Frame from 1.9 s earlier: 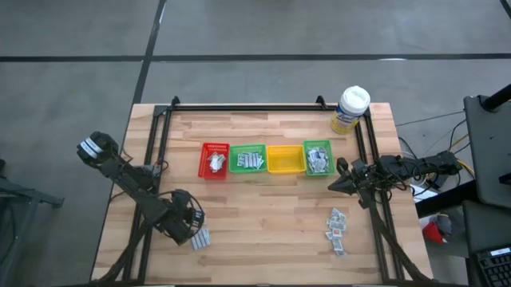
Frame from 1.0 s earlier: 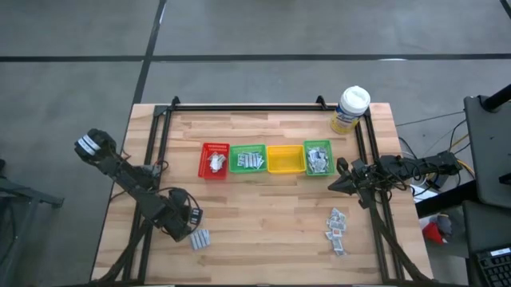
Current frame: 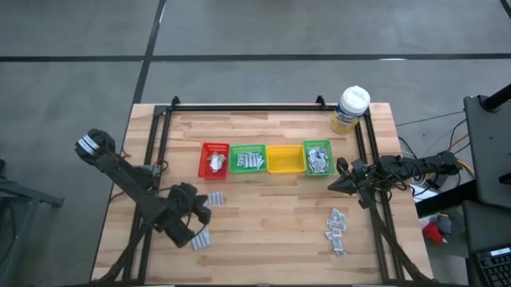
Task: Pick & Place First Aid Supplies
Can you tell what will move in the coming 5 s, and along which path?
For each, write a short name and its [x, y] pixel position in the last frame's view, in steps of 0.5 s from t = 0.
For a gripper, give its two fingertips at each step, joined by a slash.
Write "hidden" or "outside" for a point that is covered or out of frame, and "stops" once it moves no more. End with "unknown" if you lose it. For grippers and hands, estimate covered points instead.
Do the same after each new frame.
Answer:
bandage strip pack: [213, 199] [226, 183] [237, 161] [245, 147] [248, 148] [249, 154] [250, 157] stops
robot's left gripper: [208, 198]/[208, 198] [217, 182]/[217, 182] [225, 154]/[225, 154] [240, 141]/[240, 141] [245, 142]/[245, 142] [246, 149]/[246, 149] [247, 151]/[247, 151] [247, 152]/[247, 152] [245, 148]/[250, 150] [249, 177]/[251, 180] [231, 218]/[235, 222]

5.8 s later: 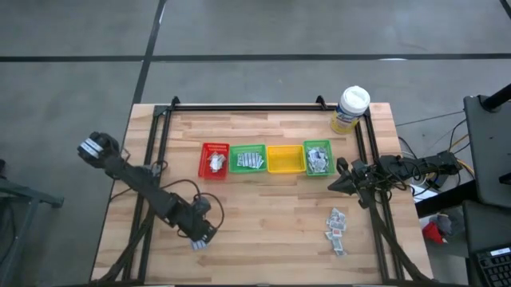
robot's left gripper: [206, 226]/[210, 231] [201, 225]/[206, 230] [201, 225]/[205, 231] [203, 227]/[206, 233] [201, 229]/[204, 236] [200, 227]/[203, 233] [199, 223]/[202, 229] stops

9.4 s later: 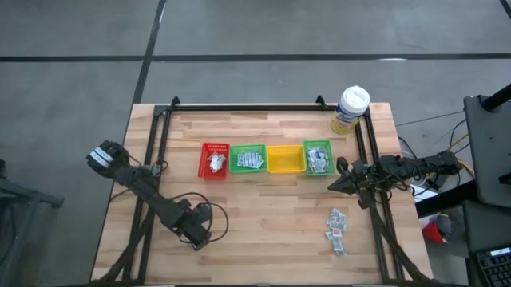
bandage strip pack: [196, 238] hidden [200, 226] [203, 223] [203, 218] stops
robot's left gripper: [197, 228]/[200, 234] [199, 227]/[199, 228] [201, 222]/[201, 222] [203, 218]/[203, 218] [202, 210]/[202, 210] [204, 212]/[204, 212] [203, 211]/[205, 214] [201, 211]/[202, 213] [200, 209]/[202, 212] [198, 205]/[202, 210] [197, 206]/[201, 211]

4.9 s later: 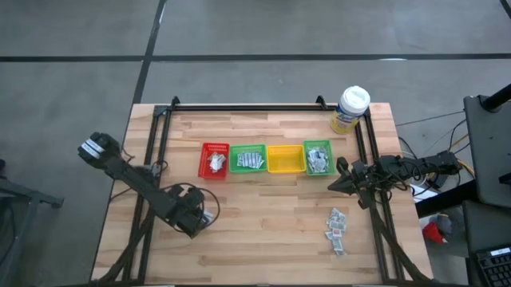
bandage strip pack: [204, 218] [204, 218] [204, 218] [204, 218] [204, 218] [204, 219] [215, 205] [229, 184] [250, 161] [251, 155] [251, 152]
robot's left gripper: [198, 206]/[202, 211] [202, 209]/[205, 215] [201, 211]/[204, 216] [203, 210]/[206, 215] [206, 212]/[207, 214] [207, 215]/[207, 215] [212, 198]/[212, 198] [223, 176]/[223, 176] [244, 155]/[244, 155] [253, 141]/[253, 141] [247, 142]/[247, 142]

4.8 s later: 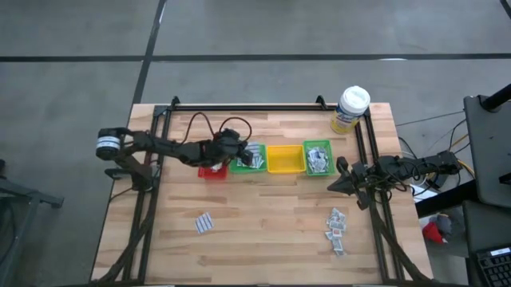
robot's left gripper: [248, 141]/[248, 141] [246, 146]/[246, 146] [244, 148]/[244, 148] [243, 150]/[243, 150] [241, 150]/[243, 151] [248, 145]/[252, 148] [237, 187]/[240, 190] [212, 217]/[217, 219] [204, 217]/[210, 220] [205, 216]/[207, 223] [207, 209]/[207, 216]

